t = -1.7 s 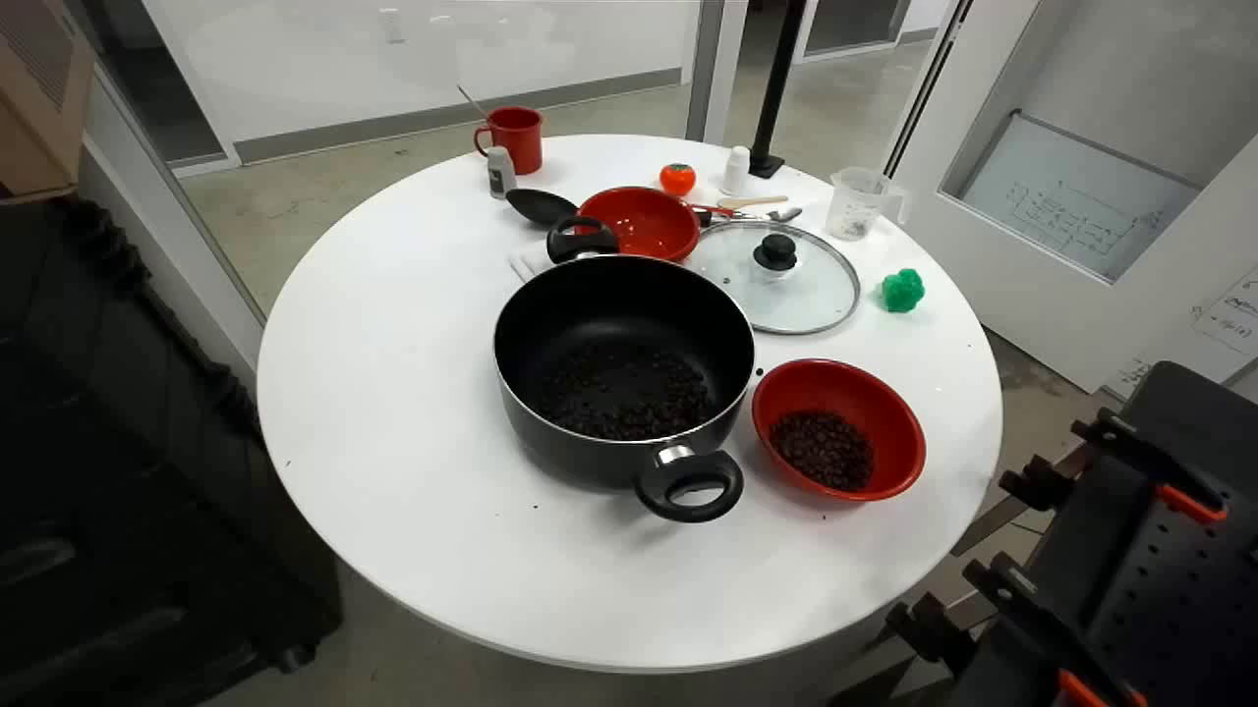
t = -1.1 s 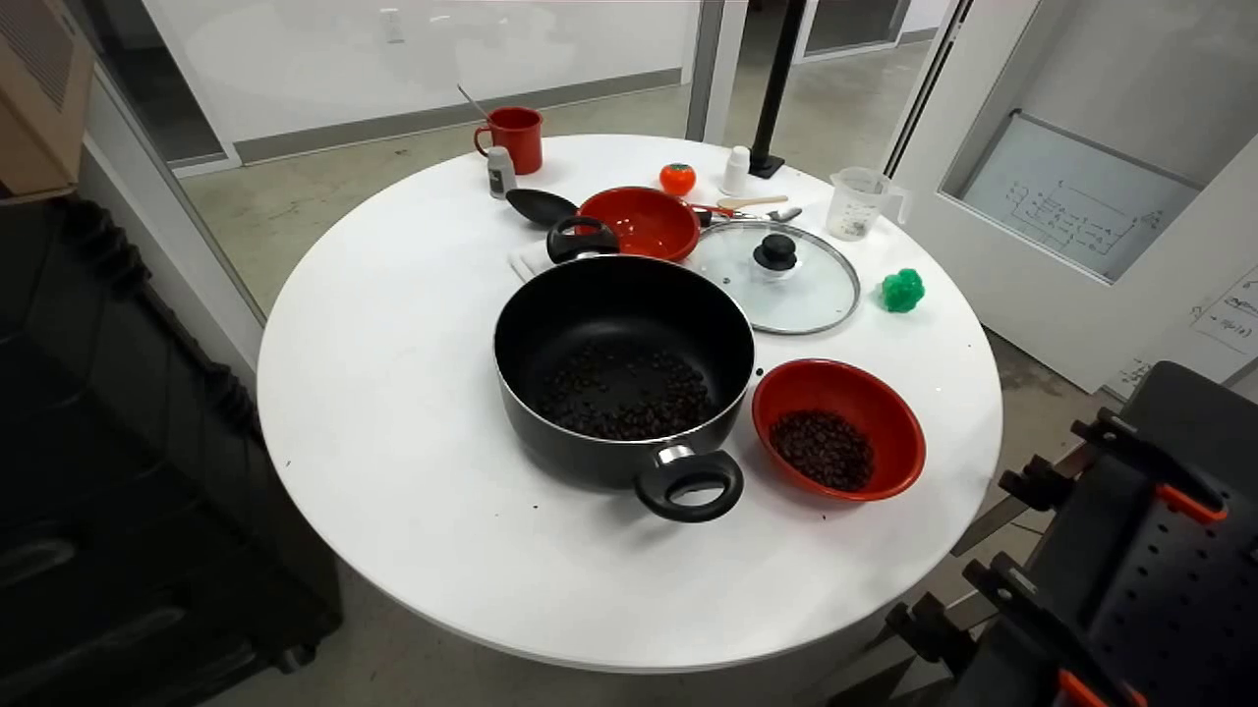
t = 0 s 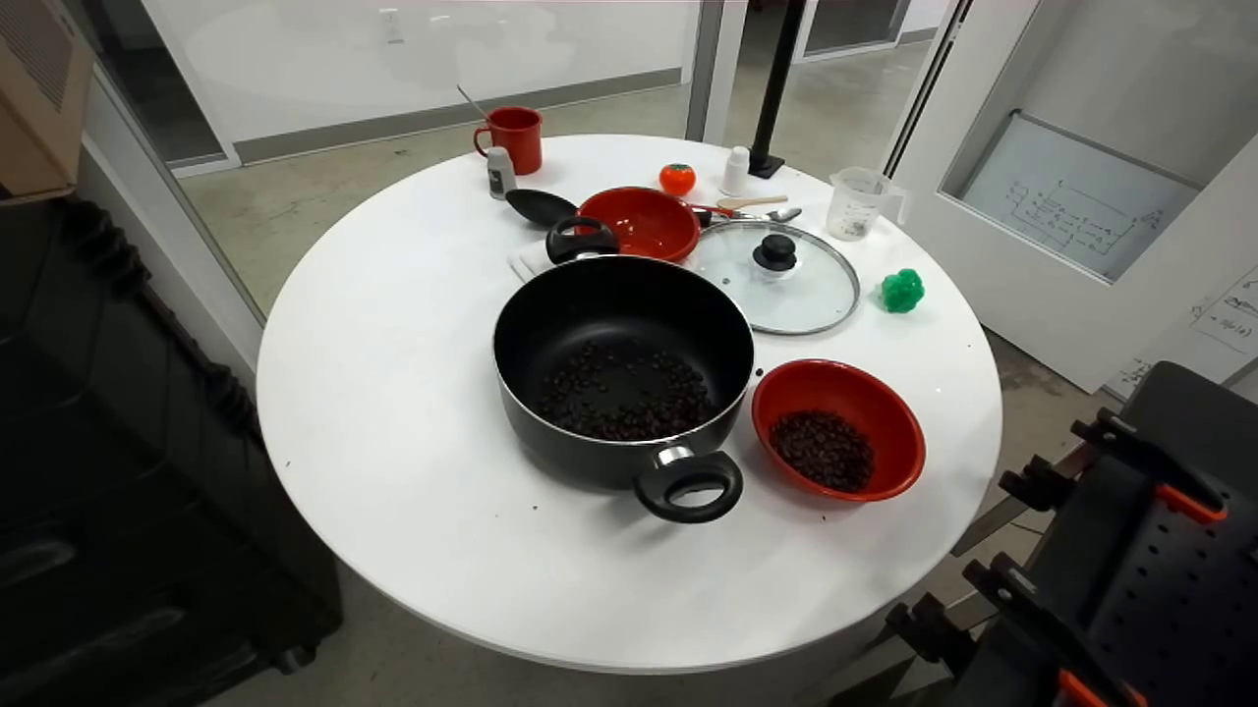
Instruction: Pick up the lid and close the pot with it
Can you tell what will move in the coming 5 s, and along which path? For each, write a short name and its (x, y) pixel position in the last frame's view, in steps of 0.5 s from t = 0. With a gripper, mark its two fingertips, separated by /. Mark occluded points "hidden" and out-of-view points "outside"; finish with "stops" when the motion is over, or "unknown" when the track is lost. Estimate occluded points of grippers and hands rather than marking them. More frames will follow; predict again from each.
gripper: outside outside/(986, 38) (885, 56)/(889, 104) (815, 111)/(828, 149) (803, 119)/(822, 152) (793, 149)/(816, 185) (771, 180)/(789, 217) (767, 201)/(781, 238) (769, 211)/(781, 248) (773, 231)/(783, 261) (775, 234)/(782, 253)

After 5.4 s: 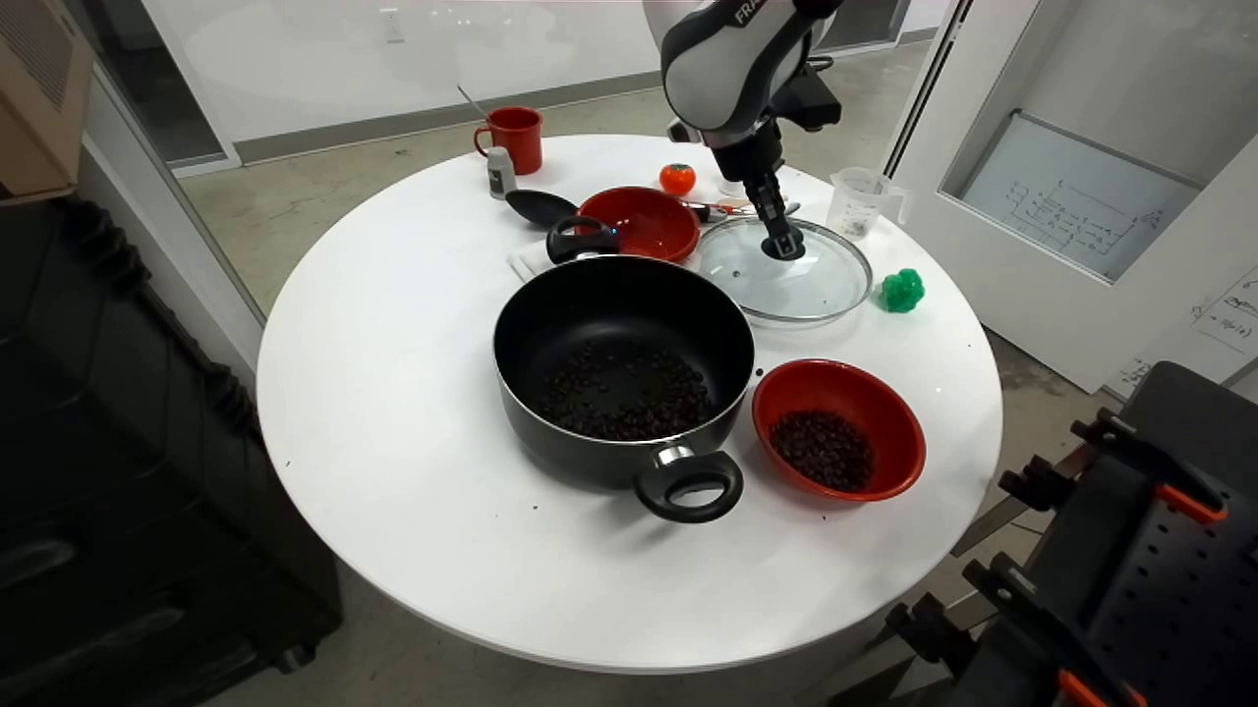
glass lid with black knob: (780, 265) (791, 232) (801, 192) (779, 158) (729, 148) (720, 205) (730, 267) (706, 294) (668, 310) (633, 323) (618, 328)
gripper: (784, 232)/(791, 251) (792, 203)/(798, 222) (806, 153)/(810, 173) (794, 116)/(798, 137) (730, 96)/(737, 119) (712, 155)/(729, 180) (721, 222)/(749, 251) (709, 238)/(742, 271) (666, 246)/(696, 282) (615, 264)/(642, 300) (607, 273)/(629, 308)

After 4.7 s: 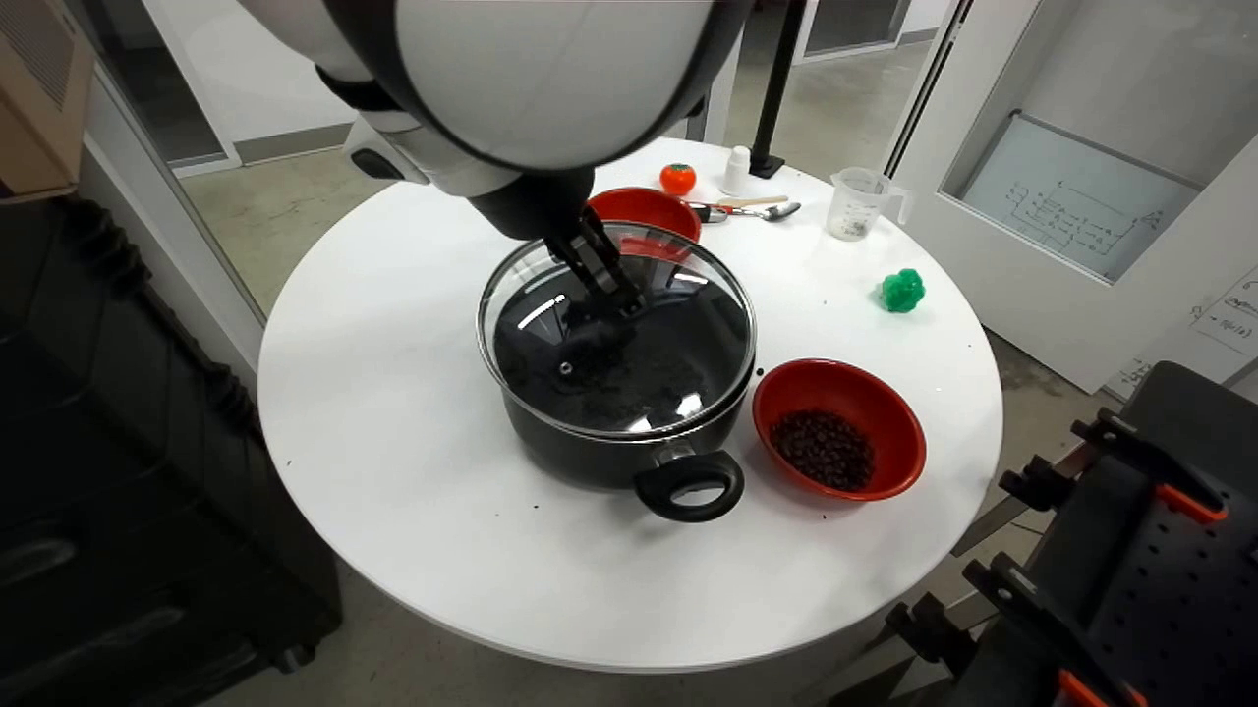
glass lid with black knob: (617, 328) (619, 328) (622, 328) (625, 329) (643, 338) (673, 349) (692, 355) (708, 357) (711, 350) (694, 350) (667, 364)
black pot with two handles: (625, 369) (625, 369) (625, 369) (626, 369) (635, 372) (652, 378) (664, 383) stops
red bowl with dark beans: (837, 430) (837, 430) (837, 430) (837, 430) (843, 431) (855, 433) (868, 436) stops
gripper: (606, 267)/(630, 303) (610, 275)/(631, 310) (614, 270)/(633, 304) (618, 273)/(637, 306) (623, 277)/(645, 309) (661, 295)/(686, 324) (674, 300)/(701, 328) (685, 303)/(714, 330) (694, 289)/(724, 314) (681, 287)/(710, 313) (655, 310)/(684, 340)

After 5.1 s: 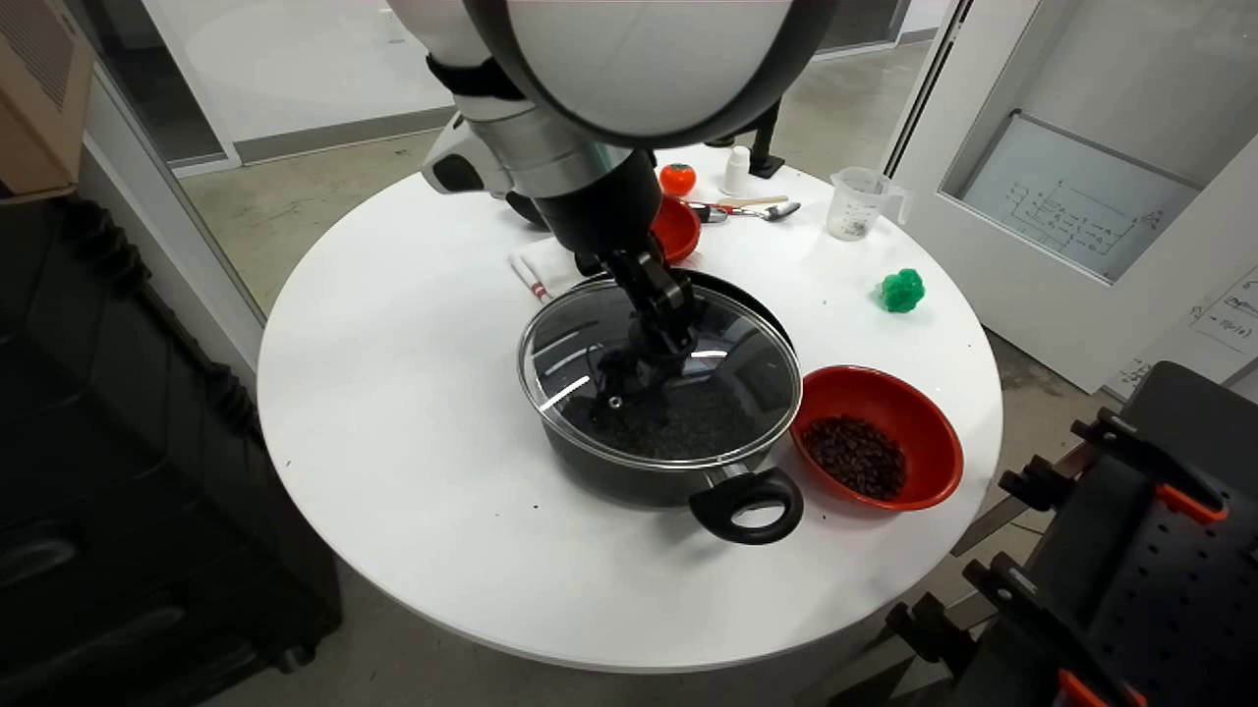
glass lid with black knob: (660, 367) (651, 365) (661, 355) (672, 344) (683, 352) (677, 365) (670, 362) (667, 355) (663, 349) (659, 344) (657, 328)
gripper: (650, 310)/(679, 341) (644, 307)/(669, 340) (650, 291)/(673, 325) (663, 281)/(685, 316) (678, 294)/(700, 330) (672, 305)/(695, 343) (663, 303)/(684, 341) (660, 295)/(680, 332) (656, 290)/(675, 327) (652, 285)/(670, 322) (652, 271)/(669, 306)

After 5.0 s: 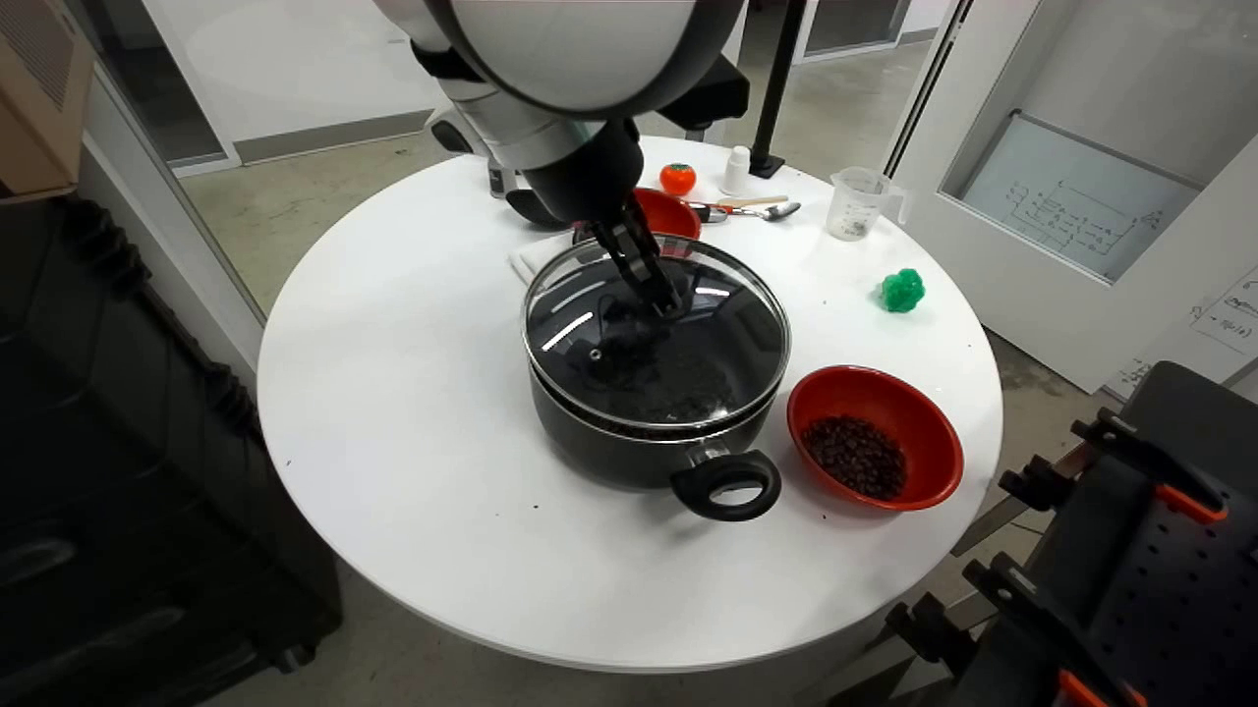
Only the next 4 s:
gripper: (652, 271)/(669, 306) (657, 267)/(674, 300) (651, 279)/(668, 313) (649, 282)/(666, 316) (643, 249)/(673, 307) (667, 184)/(697, 238) (711, 111)/(731, 157) (766, 56)/(756, 85) (780, 14)/(740, 28)

